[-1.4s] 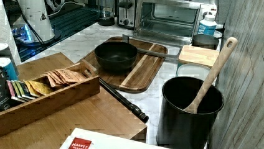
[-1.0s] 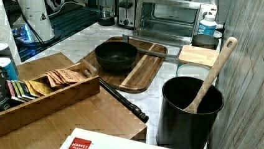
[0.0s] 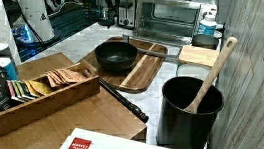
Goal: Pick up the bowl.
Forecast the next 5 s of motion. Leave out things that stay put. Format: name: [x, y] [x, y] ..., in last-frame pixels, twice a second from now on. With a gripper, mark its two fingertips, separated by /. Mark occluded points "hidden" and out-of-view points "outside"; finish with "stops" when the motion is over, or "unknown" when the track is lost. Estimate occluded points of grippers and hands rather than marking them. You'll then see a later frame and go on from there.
black bowl: [116, 56] [116, 56] [116, 56] [116, 56] [114, 56] [115, 53] [125, 40] [135, 28] [147, 9] hidden hidden
robot gripper: [87, 24]/[108, 28] [87, 35]/[109, 38] [86, 45]/[109, 48] [85, 56]/[109, 57] [87, 61]/[105, 60] [91, 60]/[102, 58] [102, 47]/[109, 45] [113, 34]/[117, 33] [125, 17]/[128, 16] outside outside

